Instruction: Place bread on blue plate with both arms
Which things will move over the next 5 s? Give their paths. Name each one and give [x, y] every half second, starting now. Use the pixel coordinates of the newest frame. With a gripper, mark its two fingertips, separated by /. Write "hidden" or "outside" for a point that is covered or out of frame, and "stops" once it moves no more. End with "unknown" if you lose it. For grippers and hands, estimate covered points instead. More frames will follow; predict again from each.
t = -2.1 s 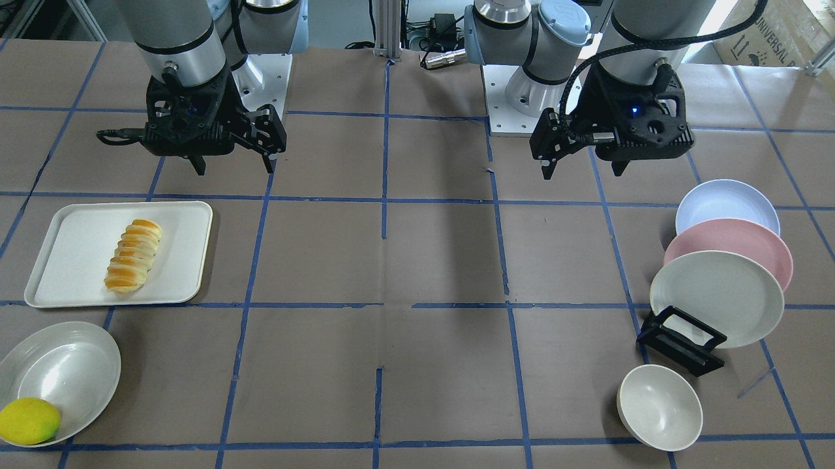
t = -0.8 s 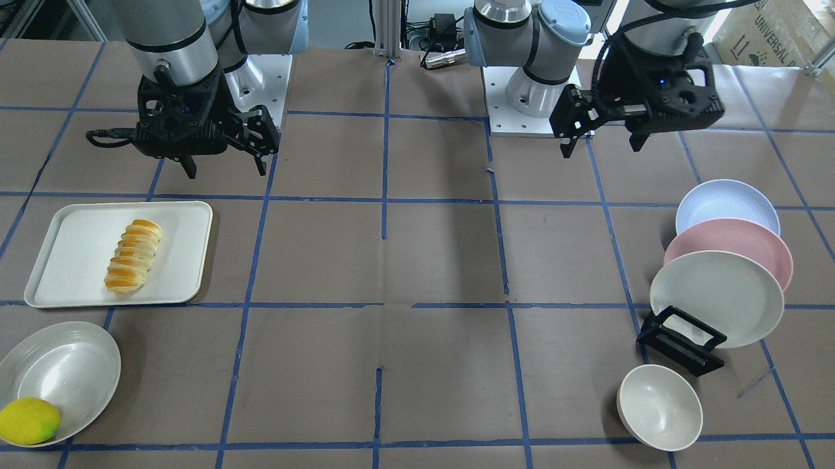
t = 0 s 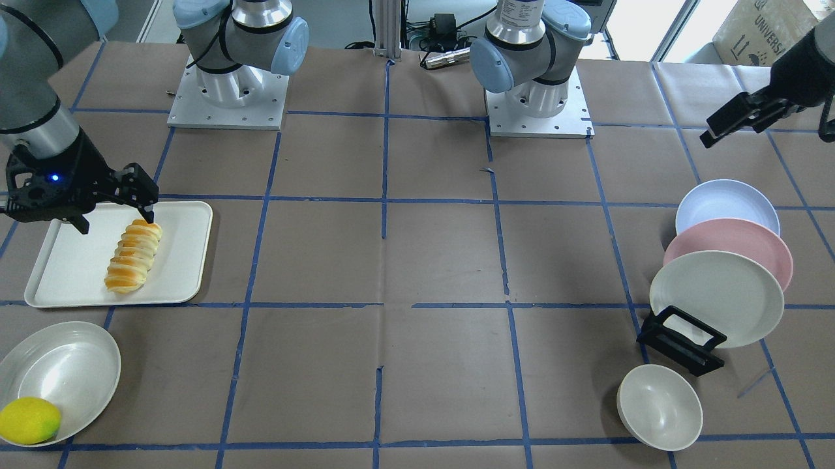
bread roll: [133, 255] [133, 255] [133, 255] [131, 253] [126, 249] [126, 242] [152, 220] [178, 199] [209, 183] [248, 176] [243, 179]
blue plate: [728, 221] [728, 221] [728, 221] [728, 221] [728, 221] [728, 221] [728, 221] [728, 221] [731, 220] [739, 216] [748, 186]
robot's left gripper: [773, 133]/[730, 146] [822, 153]/[785, 159] [830, 193]/[794, 193] [826, 217]/[792, 210] [811, 234]/[782, 226] [791, 237]/[767, 230] [778, 239]/[759, 233] [771, 234]/[765, 233] [778, 232]/[775, 231] [782, 228]/[781, 227] [798, 208]/[797, 208]
robot's right gripper: [155, 238]/[97, 247] [157, 261]/[105, 269] [157, 259]/[107, 265] [159, 253]/[124, 257] [143, 252]/[138, 253] [125, 251]/[121, 251] [135, 244]/[131, 244] [166, 209]/[161, 210] [212, 188]/[207, 188] [250, 180]/[246, 181] [254, 177]/[249, 177]

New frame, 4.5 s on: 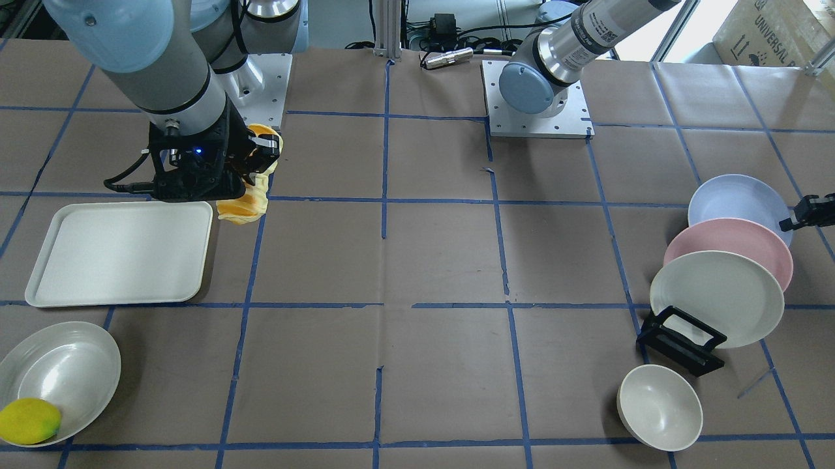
bread roll: [249, 176] [243, 179] [236, 182] [238, 186] [240, 187] [240, 188] [250, 189] [265, 192] [299, 215] [364, 271] [422, 320]
blue plate: [740, 216] [748, 185] [756, 153] [714, 156] [636, 196] [536, 252] [464, 280] [412, 289] [380, 295] [385, 297] [389, 298]
robot's left gripper: [783, 227]/[782, 227] [799, 207]/[798, 207] [807, 159]/[806, 158] [786, 150]/[784, 150] [705, 196]/[703, 195] [598, 247]/[596, 247] [490, 297]/[488, 297] [435, 290]/[433, 290] [444, 290]/[429, 290] [553, 258]/[504, 261] [625, 196]/[567, 201]
robot's right gripper: [251, 180]/[246, 181] [254, 177]/[249, 177] [239, 178]/[234, 178] [242, 183]/[236, 183] [243, 184]/[237, 185] [244, 184]/[238, 184] [247, 185]/[238, 185] [254, 183]/[245, 183] [299, 217]/[291, 218] [363, 279]/[355, 280] [391, 302]/[372, 304]

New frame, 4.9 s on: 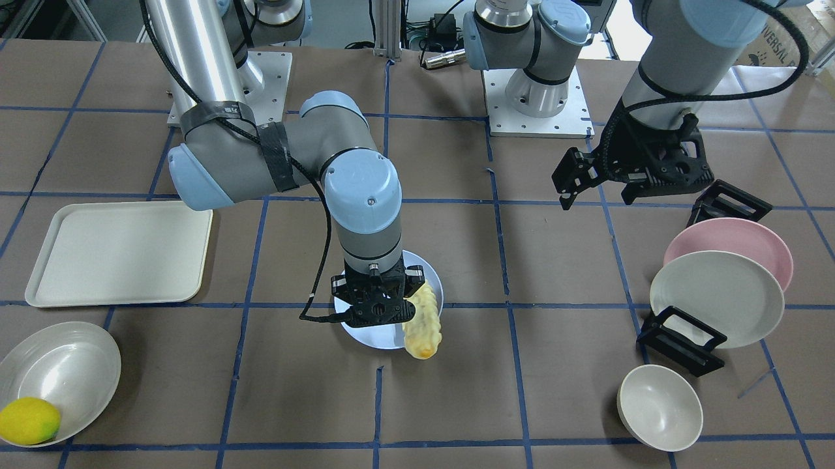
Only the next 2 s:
robot's left gripper: [621, 201]/[564, 206] [614, 179]/[550, 180] [602, 177]/[537, 176] stops
robot's right gripper: [390, 302]/[372, 304] [400, 293]/[355, 299] [362, 259]/[307, 265] [258, 200]/[197, 200] [261, 187]/[200, 188]

